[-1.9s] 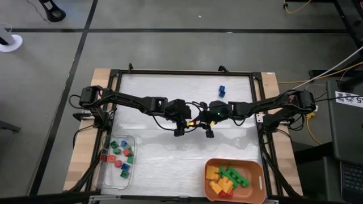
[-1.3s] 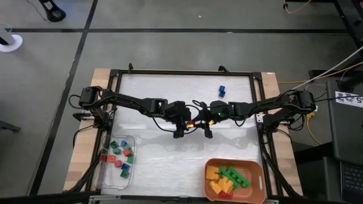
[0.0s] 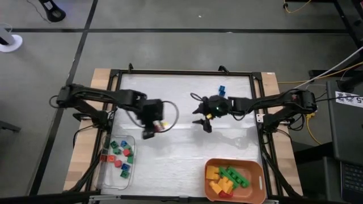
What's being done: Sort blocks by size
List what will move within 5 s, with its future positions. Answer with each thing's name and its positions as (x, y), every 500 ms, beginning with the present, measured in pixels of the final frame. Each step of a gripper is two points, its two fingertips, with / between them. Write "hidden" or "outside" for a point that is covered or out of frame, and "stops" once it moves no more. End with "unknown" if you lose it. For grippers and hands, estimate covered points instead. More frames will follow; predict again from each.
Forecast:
small red block: (159, 126) hidden (111, 146) stops
robot's left gripper: (157, 129)/(157, 131) (122, 141)/(124, 144) (114, 142)/(117, 147) (122, 143)/(124, 148) (125, 143)/(127, 148) (127, 143)/(128, 148) (127, 142)/(129, 147) (127, 142)/(129, 147) (131, 143)/(132, 148) (138, 145)/(139, 150) (140, 144)/(140, 149)
robot's right gripper: (192, 123)/(192, 115) (198, 107)/(200, 99) (205, 96)/(210, 91) (217, 91)/(223, 87) (217, 97)/(223, 94) (218, 96)/(224, 92) (219, 97)/(225, 93) (217, 102)/(223, 97) (213, 111)/(217, 106) (213, 116)/(215, 113) (198, 123)/(199, 120)

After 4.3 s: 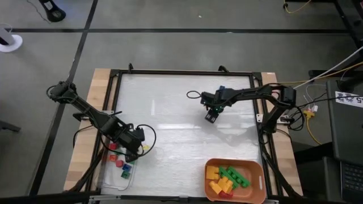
small blue block: hidden hidden (187, 122) (184, 129) (181, 135) (178, 141) (178, 141) (179, 141) (175, 141) (154, 142) (134, 143)
robot's left gripper: (137, 145)/(138, 150) (138, 145)/(139, 150) (150, 141)/(150, 146) (171, 127)/(171, 133) (177, 137)/(176, 143) (179, 137)/(177, 143) (180, 138)/(178, 143) (180, 139)/(179, 142) (179, 138)/(178, 141) (167, 141)/(166, 144) (131, 154)/(131, 157)
robot's right gripper: (213, 115)/(215, 110) (208, 119)/(209, 116) (187, 125)/(187, 123) (180, 131)/(178, 128) (179, 141)/(176, 137) (179, 144)/(177, 141) (179, 144)/(176, 141) (179, 144)/(176, 140) (180, 144)/(175, 137) (178, 127)/(174, 120) (180, 108)/(178, 102)

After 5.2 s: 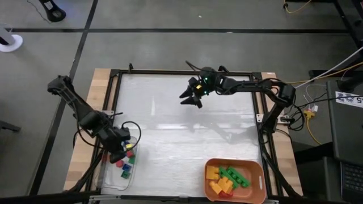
robot's left gripper: (124, 151)/(125, 155) (122, 147)/(124, 151) (124, 146)/(125, 150) (126, 145)/(127, 150) (127, 145)/(128, 149) stops
robot's right gripper: (180, 104)/(179, 98) (181, 103)/(180, 97) (200, 84)/(204, 78) (214, 83)/(221, 79) (218, 79)/(222, 78) (219, 82)/(224, 81) (222, 82)/(227, 81) (223, 85)/(224, 84) (225, 88)/(225, 88) stops

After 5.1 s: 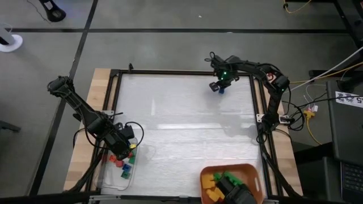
small blue block: (221, 91) (222, 88) (221, 86) (220, 84) (214, 88) (213, 86) (213, 86) (213, 86) hidden hidden hidden
robot's left gripper: (129, 144)/(130, 148) (129, 144)/(130, 148) (130, 143)/(131, 148) (131, 141)/(132, 146) (137, 140)/(138, 145) (141, 140)/(141, 145) (143, 137)/(144, 142) (148, 134)/(148, 139) stops
robot's right gripper: (222, 89)/(222, 89) (221, 88)/(221, 88) (224, 83)/(224, 83) (221, 83)/(221, 83) (214, 87)/(214, 87) (213, 85)/(213, 85) (210, 87)/(210, 87) (211, 84)/(211, 84) (194, 101)/(194, 101) (190, 107)/(190, 107) (197, 96)/(197, 96)

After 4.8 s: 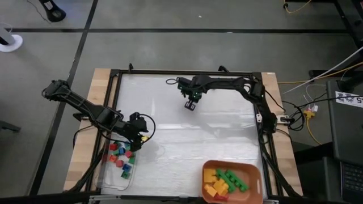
orange bin of large blocks: (232, 183) (235, 180) (238, 178) (238, 178) (238, 178) (237, 178) (235, 180) stops
robot's left gripper: (148, 132)/(149, 137) (149, 132)/(149, 137) (149, 132)/(149, 137) (149, 132)/(149, 137) (149, 132)/(149, 137) (149, 132)/(149, 137) (149, 132)/(149, 137) (155, 126)/(156, 132) (166, 108)/(167, 113) (179, 103)/(180, 108) (193, 97)/(194, 101)
robot's right gripper: (194, 100)/(194, 100) (197, 95)/(197, 95) (208, 87)/(208, 87) (218, 82)/(218, 82) (221, 85)/(221, 85) (216, 84)/(216, 84) (214, 87)/(214, 87) (214, 92)/(214, 92) (213, 92)/(213, 92) (217, 91)/(217, 91) (221, 79)/(221, 79)

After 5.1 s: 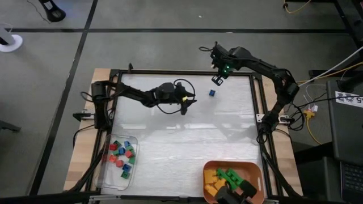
orange bin of large blocks: (234, 182) (234, 182) (234, 182) (234, 182) (234, 176) (234, 176) (234, 176) (234, 176) (234, 176) (233, 174) (233, 171)
robot's left gripper: (195, 97)/(196, 101) (196, 101)/(197, 105) (196, 103)/(197, 108) stops
robot's right gripper: (223, 76)/(223, 76) (219, 84)/(219, 84) (215, 87)/(215, 87) (217, 88)/(217, 88) (216, 84)/(216, 84) (215, 87)/(215, 87) (212, 97)/(212, 97) (213, 92)/(213, 92) (213, 86)/(213, 86) (213, 81)/(213, 81) (214, 83)/(214, 83)

